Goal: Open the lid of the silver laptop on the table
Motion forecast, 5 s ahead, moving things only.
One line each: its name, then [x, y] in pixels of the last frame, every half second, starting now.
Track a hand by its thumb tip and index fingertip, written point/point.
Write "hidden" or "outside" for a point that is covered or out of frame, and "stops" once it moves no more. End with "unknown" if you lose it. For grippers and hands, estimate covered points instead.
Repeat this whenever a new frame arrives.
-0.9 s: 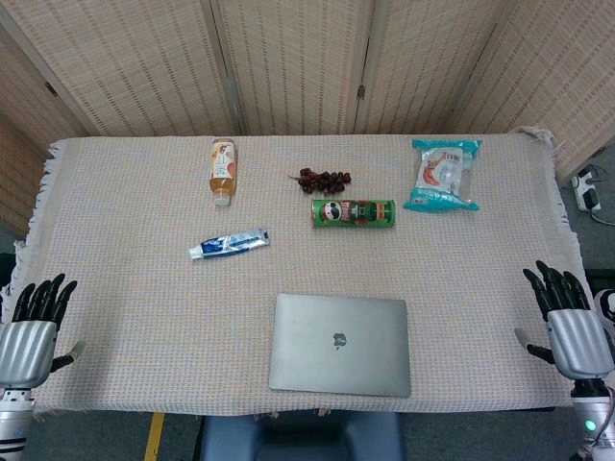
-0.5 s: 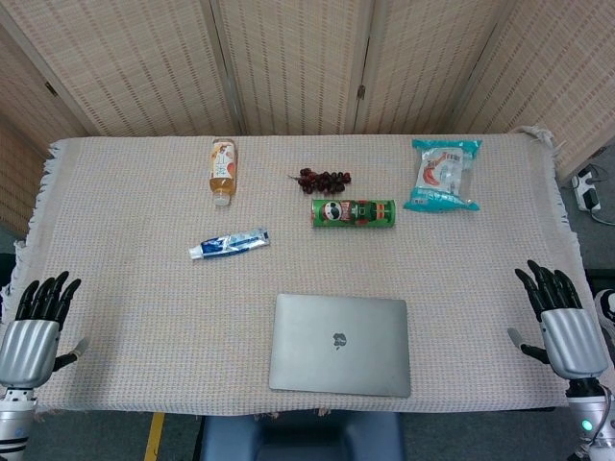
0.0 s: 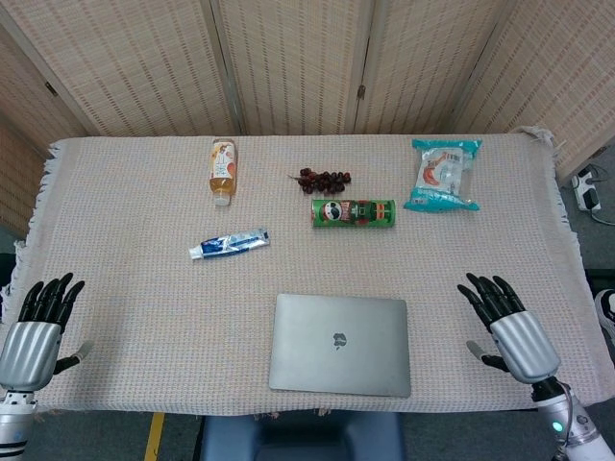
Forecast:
silver laptop: [339, 345] [339, 345] [339, 345] [339, 345] [339, 342] [340, 335] [338, 326] [336, 317] [335, 310] stops
left robot hand: [90, 343]/[84, 281] [102, 347]/[100, 286] [110, 350]/[110, 289] [111, 351]/[111, 290] [110, 352]/[111, 291] [113, 352]/[115, 290] [126, 352]/[131, 294] [152, 361]/[164, 309] [193, 377]/[220, 336] [234, 378]/[269, 350] [259, 366]/[292, 339]
right robot hand: [469, 342]/[457, 285] [398, 373]/[366, 327] [353, 392]/[311, 357] [339, 397]/[295, 367] [337, 393]/[294, 361] [338, 385]/[296, 354] [334, 376]/[293, 348] [332, 365]/[293, 340] [331, 352]/[292, 327] [327, 348]/[288, 322] [327, 344]/[288, 318]

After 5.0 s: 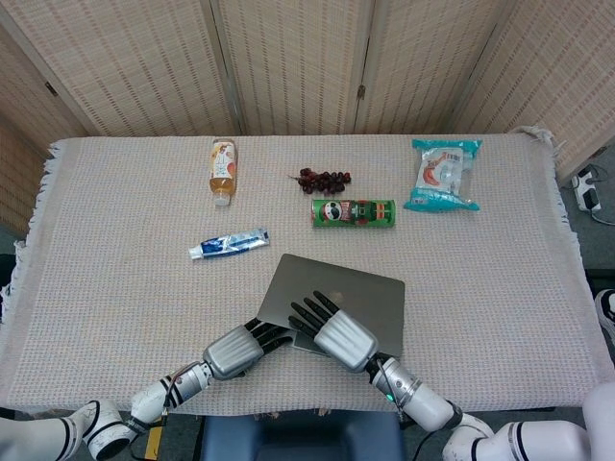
silver laptop: [334, 305] [335, 303] [335, 302] [341, 301] [345, 300] [345, 292] [346, 277] [347, 272] stops
left robot hand: [259, 366]/[292, 339] [264, 365]/[296, 338] [265, 364]/[297, 338] [264, 365]/[295, 338] [266, 366]/[298, 339] [266, 366]/[298, 340] [266, 366]/[298, 341] [267, 368]/[299, 343] [231, 334]/[259, 304] [161, 308]/[179, 271] [95, 308]/[104, 266]
right robot hand: [327, 344]/[288, 318] [329, 344]/[292, 318] [333, 342]/[298, 316] [344, 316]/[313, 284] [363, 282]/[335, 246] [379, 252]/[357, 211] [391, 225]/[372, 182] [396, 213]/[380, 172] [428, 239]/[409, 198] [474, 286]/[456, 243] [508, 327]/[495, 281]

